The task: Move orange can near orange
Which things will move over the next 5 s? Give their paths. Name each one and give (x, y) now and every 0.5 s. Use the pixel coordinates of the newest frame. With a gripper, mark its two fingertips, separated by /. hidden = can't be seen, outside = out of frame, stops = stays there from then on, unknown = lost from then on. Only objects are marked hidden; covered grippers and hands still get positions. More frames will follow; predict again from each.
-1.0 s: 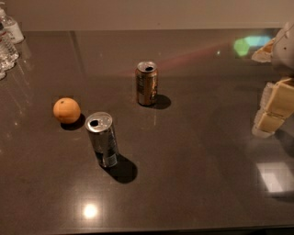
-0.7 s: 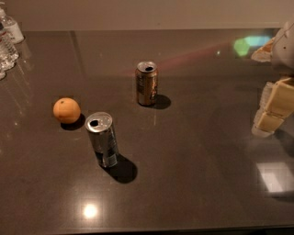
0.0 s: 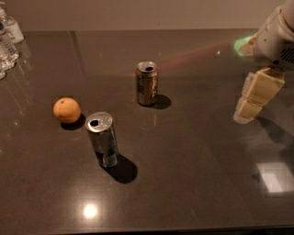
orange soda can: (147, 84) (147, 84) (147, 84) (147, 84) (147, 84) (147, 84) (147, 84) (147, 83) (146, 83) (131, 83) (120, 83)
robot gripper: (241, 120)/(240, 50) (218, 112)/(221, 49) (194, 104)/(203, 48) (176, 99)/(188, 48) (161, 97)/(173, 50) (153, 96)/(163, 51) (145, 95)/(154, 55) (140, 92)/(147, 61) (139, 87)/(144, 67) (125, 87)/(130, 66) (114, 87)/(120, 66)

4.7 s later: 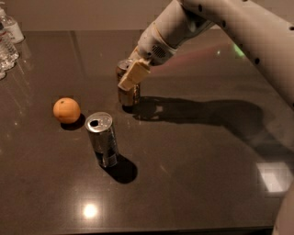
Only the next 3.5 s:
orange soda can: (128, 83) (116, 83) (103, 87) (98, 92) (96, 94) (94, 95) (95, 97) (96, 98)
robot gripper: (122, 86)/(127, 66) (110, 88)/(116, 66) (98, 92)/(102, 69) (92, 98)/(96, 74) (90, 100)/(93, 76) (89, 102)/(91, 77) (90, 107)/(91, 72) (91, 113)/(90, 66)

